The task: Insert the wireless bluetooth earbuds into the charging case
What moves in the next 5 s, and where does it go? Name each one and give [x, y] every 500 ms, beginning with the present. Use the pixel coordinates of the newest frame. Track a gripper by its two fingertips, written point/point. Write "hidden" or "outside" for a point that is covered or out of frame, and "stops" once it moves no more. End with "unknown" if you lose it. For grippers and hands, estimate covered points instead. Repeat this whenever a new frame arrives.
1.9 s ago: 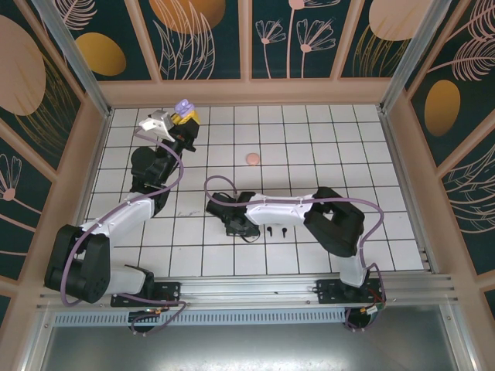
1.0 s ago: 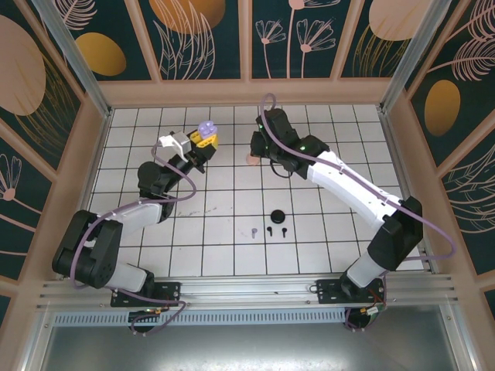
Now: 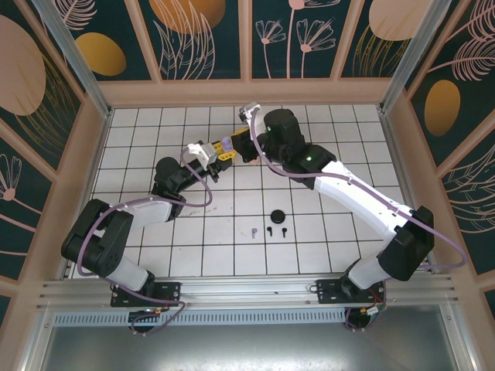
purple charging case: [228, 144] hidden hidden hidden [224, 138] [219, 135] [213, 134] [205, 130] [204, 130] [207, 131] [209, 132]
purple earbud: hidden hidden hidden hidden [222, 139] [216, 136] [210, 135] [202, 131] [201, 131] [203, 132] [206, 133]
robot's left gripper: [232, 146]/[236, 150] [233, 146]/[236, 151] [234, 147]/[236, 151] [233, 146]/[236, 151] [230, 140]/[234, 145] [221, 134]/[225, 138] [216, 135]/[221, 138] [210, 132]/[214, 134] stops
robot's right gripper: [233, 137]/[235, 135] [229, 139]/[230, 138] [229, 141]/[231, 140] [227, 144]/[228, 143] [231, 135]/[249, 128] [253, 157]/[269, 160] [246, 214]/[259, 216] [248, 228]/[258, 229] [249, 229]/[258, 230] stops

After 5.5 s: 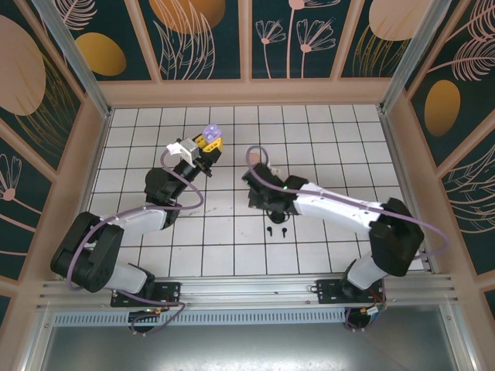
purple charging case: [211, 133] [217, 134] [223, 135] [224, 135] [225, 136] [226, 136] [226, 136] [226, 137] [231, 144] [237, 150] [236, 148]
purple earbud: [208, 134] [214, 136] [220, 137] [221, 137] [222, 137] [223, 137] [223, 137] [223, 138] hidden hidden hidden
robot's left gripper: [216, 135]/[220, 138] [224, 139]/[228, 143] [228, 137]/[232, 142] [229, 136]/[232, 141] [230, 138]/[233, 143] [231, 138]/[234, 142] [231, 137]/[235, 142] [232, 137]/[235, 142] [236, 142]/[239, 147] [240, 148]/[243, 152] [237, 150]/[241, 152]
robot's right gripper: [257, 198]/[260, 198] [251, 125]/[254, 125] [233, 119]/[237, 119] [226, 125]/[230, 124] [227, 129]/[230, 128] [229, 133]/[231, 133] [228, 131]/[237, 130] [228, 119]/[243, 117] [226, 110]/[227, 110] [243, 140]/[243, 140] [274, 162]/[286, 165]

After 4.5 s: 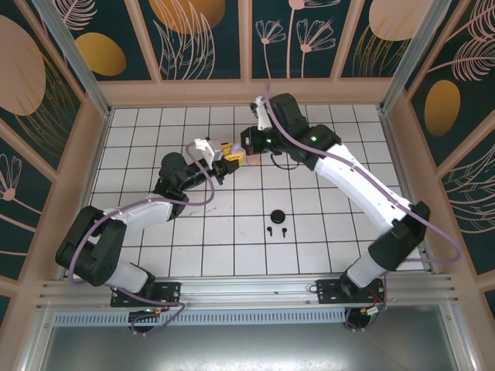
purple charging case: [237, 150] [236, 148] [238, 155] [239, 159] [239, 163] stops
robot's left gripper: [240, 148]/[243, 153] [237, 149]/[240, 151] [238, 160]/[241, 160] [240, 164]/[243, 163] [234, 162]/[241, 160] [213, 154]/[222, 151] [203, 136]/[213, 134] [200, 129]/[211, 128] [197, 132]/[210, 130] [190, 136]/[207, 129] [173, 130]/[191, 119]
robot's right gripper: [242, 140]/[242, 140] [274, 161]/[286, 164] [283, 176]/[297, 180] [284, 176]/[298, 180] [282, 176]/[298, 181] [275, 188]/[294, 192] [270, 206]/[291, 209] [270, 215]/[289, 215] [271, 214]/[284, 214] [271, 211]/[283, 211] [264, 187]/[276, 188]

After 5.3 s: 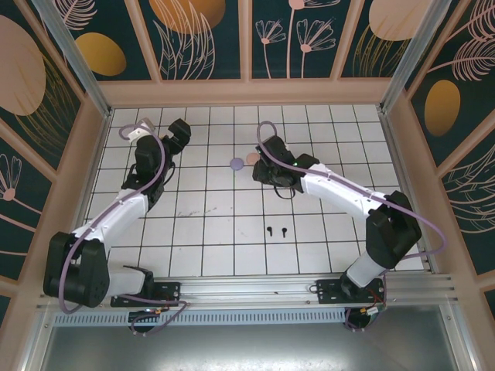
black charging case: hidden [258, 141] [253, 140] [247, 141] [244, 141] [243, 141] [243, 141] [243, 141] [243, 142] [245, 147] [250, 156]
robot's left gripper: [164, 138]/[181, 122] [189, 151]/[202, 140] [226, 150]/[233, 152] [239, 149]/[244, 151] [240, 146]/[245, 147] [240, 143]/[244, 145] [240, 142]/[244, 144] [241, 143]/[243, 144] [242, 144]/[243, 144] [244, 149]/[245, 149] [249, 157]/[250, 158]
robot's right gripper: [260, 172]/[272, 174] [259, 146]/[270, 151] [249, 133]/[258, 140] [244, 133]/[253, 141] [240, 136]/[249, 143] [239, 137]/[248, 144] [240, 136]/[249, 144] [239, 135]/[248, 143] [239, 134]/[249, 144] [263, 121]/[277, 134] [274, 155]/[290, 157]

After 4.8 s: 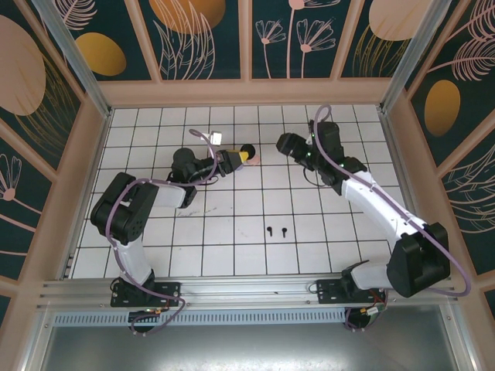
black charging case: [247, 151] [253, 162] [254, 161] [254, 160] [254, 159] [254, 158] [254, 158] [254, 158] [255, 156] [265, 148] [261, 152]
robot's left gripper: [246, 154]/[247, 154] [251, 163]/[251, 164] [252, 162]/[252, 163] [251, 162]/[251, 163] [251, 161]/[251, 162] [251, 160]/[252, 161] [252, 160]/[252, 161] [252, 161]/[253, 162] [253, 159]/[254, 163] [248, 144]/[252, 152] [252, 156]/[254, 162]
robot's right gripper: [281, 141]/[296, 150] [267, 158]/[280, 155] [257, 163]/[268, 159] [261, 157]/[270, 155] [266, 155]/[275, 153] [260, 161]/[267, 159] [260, 160]/[265, 158] [260, 159]/[262, 159] [261, 158]/[262, 157] [273, 150]/[273, 150] [275, 154]/[275, 154]

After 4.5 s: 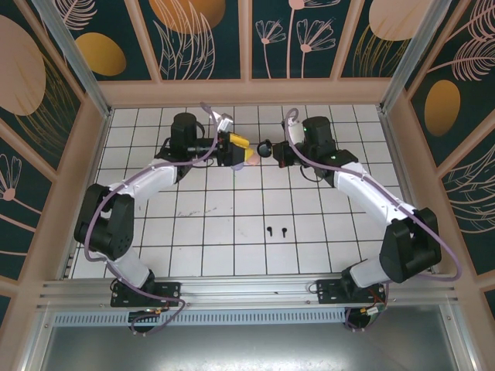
black charging case: [265, 148] [261, 152] [258, 155] [256, 156] [255, 157] [244, 149] [232, 139] [219, 128] stops
robot's left gripper: [248, 144]/[252, 152] [252, 156]/[254, 162] [254, 156]/[254, 162] [254, 159]/[255, 164] [255, 161]/[255, 163] [255, 159]/[255, 161] [242, 144]/[244, 147] [221, 131]/[225, 135] stops
robot's right gripper: [273, 149]/[273, 149] [275, 154]/[275, 154] [266, 154]/[266, 154] [262, 156]/[262, 156] [261, 156]/[261, 156] [260, 154]/[270, 148] [277, 182]/[289, 180] [266, 214]/[279, 213] [263, 225]/[274, 223] [264, 226]/[274, 225] [267, 228]/[275, 227]

